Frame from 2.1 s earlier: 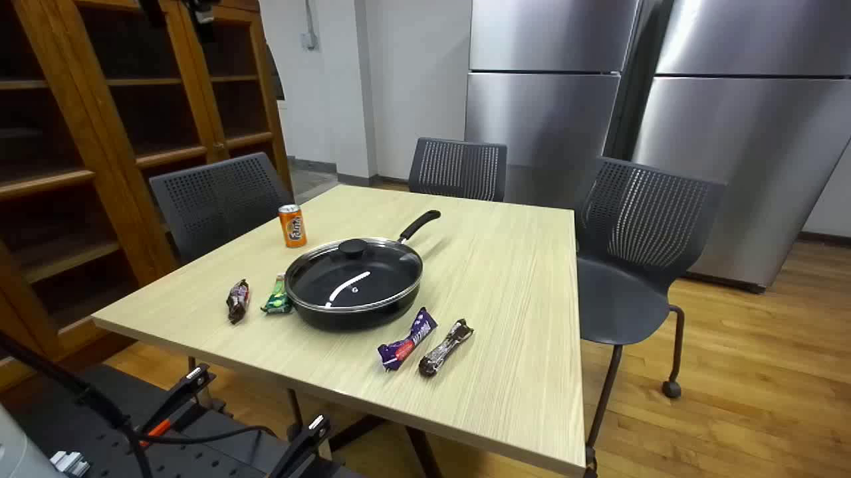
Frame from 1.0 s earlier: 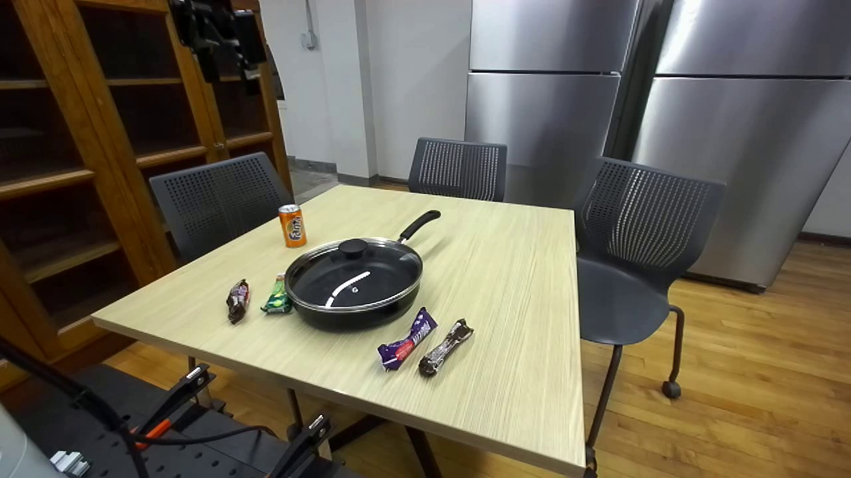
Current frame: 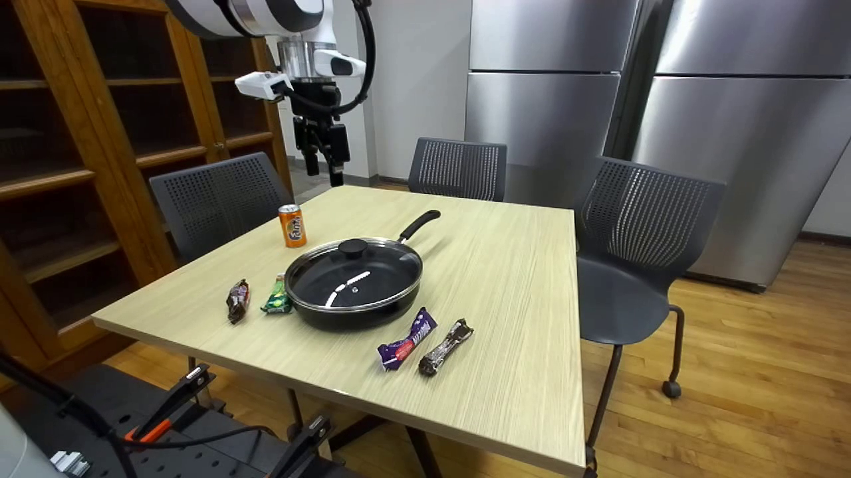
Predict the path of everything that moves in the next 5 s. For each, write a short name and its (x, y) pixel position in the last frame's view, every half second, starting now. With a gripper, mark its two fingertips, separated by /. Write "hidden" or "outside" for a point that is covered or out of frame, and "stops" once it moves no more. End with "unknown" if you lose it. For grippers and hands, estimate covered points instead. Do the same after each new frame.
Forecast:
glass lid with black knob: (354, 274) (354, 274) (354, 274) (354, 274) (354, 274) (354, 274) (354, 271) (357, 263) (363, 253) (382, 244) (417, 236)
gripper: (339, 185)/(314, 175) (348, 217)/(328, 207) (353, 237)/(337, 227) (355, 245)/(341, 234) (361, 253)/(348, 243) (360, 256)/(350, 248) (359, 254)/(351, 248) (359, 240)/(351, 232) (363, 227)/(355, 219) (383, 225)/(376, 216) (421, 215)/(414, 207)

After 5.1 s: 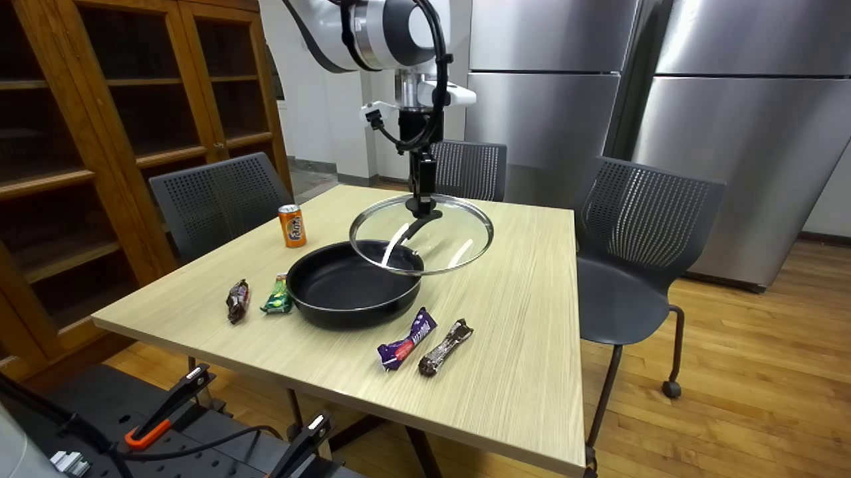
glass lid with black knob: (422, 235) (455, 239) (488, 246) (497, 254) (503, 263) (499, 270) (498, 276) stops
gripper: (426, 215)/(420, 206) (466, 217)/(460, 208) (493, 230)/(488, 219) (509, 241)/(504, 230) (508, 250)/(503, 239) (504, 260)/(499, 249) (503, 260)/(498, 249) (506, 250)/(501, 239) (510, 231)/(499, 216) (503, 200)/(483, 186) (499, 201)/(479, 187)

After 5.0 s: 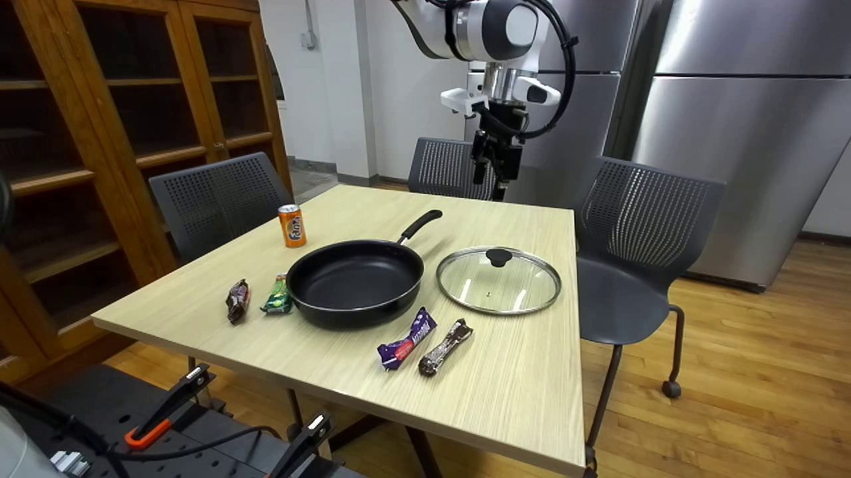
brown candy bar: (445, 348) (445, 348) (445, 348) (445, 348) (445, 348) (445, 348) (445, 348) (447, 350) (449, 351) (458, 342) (471, 325)
gripper: (499, 201)/(479, 187) (500, 202)/(479, 188) (511, 225)/(488, 209) (519, 249)/(485, 233) (506, 274)/(466, 258) (497, 305)/(454, 290) (488, 333)/(443, 319) (481, 351)/(436, 336) (476, 355)/(441, 342) (464, 351)/(456, 347) (480, 329)/(475, 327)

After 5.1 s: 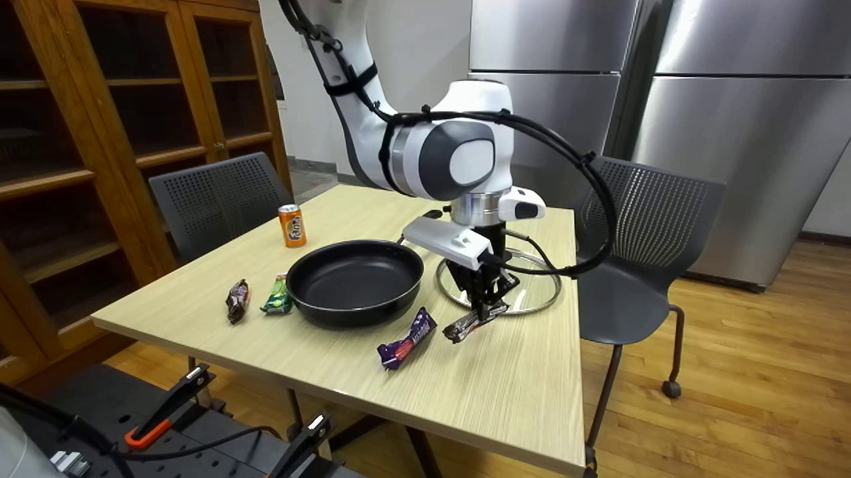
brown candy bar: (475, 320) (448, 288) (422, 256) (385, 256) (379, 272) (388, 289) stops
gripper: (483, 320)/(478, 318) (472, 280)/(467, 278) (425, 255)/(421, 254) (389, 255)/(384, 254) (384, 271)/(379, 270) (387, 275)/(375, 273) (408, 272)/(374, 264) (439, 280)/(397, 273) (445, 280)/(402, 273) (440, 306)/(395, 296) (436, 319)/(392, 301)

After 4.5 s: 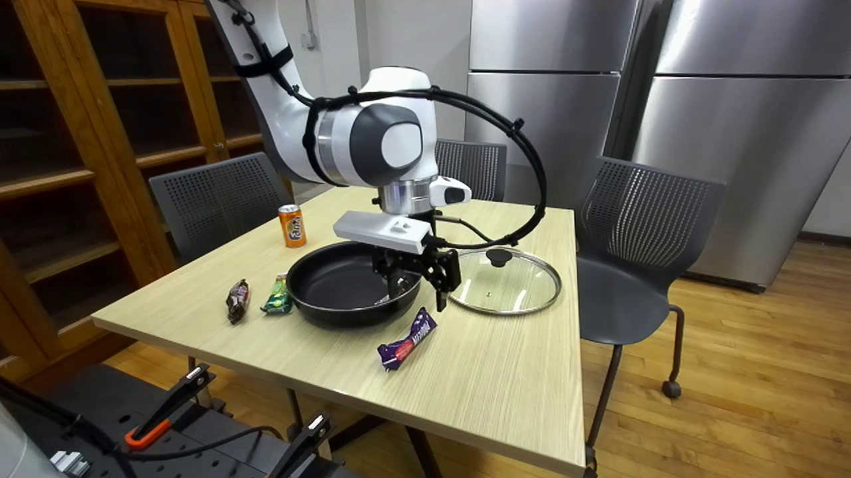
purple snack bar: (408, 340) (408, 340) (408, 340) (408, 340) (408, 340) (408, 340) (408, 340) (416, 338) (421, 332) (407, 300) (386, 271)
gripper: (440, 308)/(394, 298) (436, 319)/(392, 302) (435, 329)/(392, 310) (440, 345)/(398, 326) (444, 351)/(401, 333) (438, 355)/(393, 339) (436, 347)/(401, 336) (424, 344)/(415, 342) (428, 334)/(422, 332) (423, 299)/(417, 298) (390, 267)/(384, 267)

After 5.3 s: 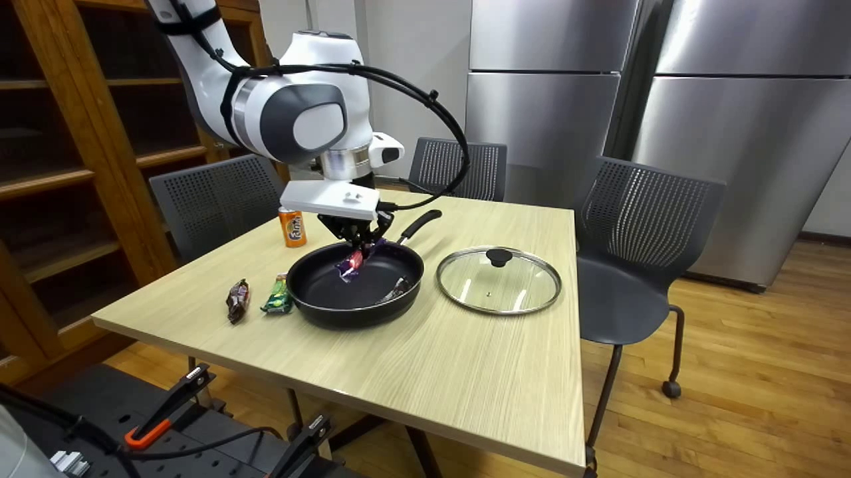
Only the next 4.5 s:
purple snack bar: (359, 258) (355, 260) (370, 268) (370, 280) (371, 289) stops
gripper: (365, 256)/(359, 255) (362, 256)/(356, 256) (377, 266)/(372, 265) (380, 272)/(375, 270) (387, 275)/(368, 269) (394, 276)/(354, 265) (376, 276)/(329, 275) (337, 259)/(287, 265) (327, 256)/(277, 263) (327, 256)/(277, 263)

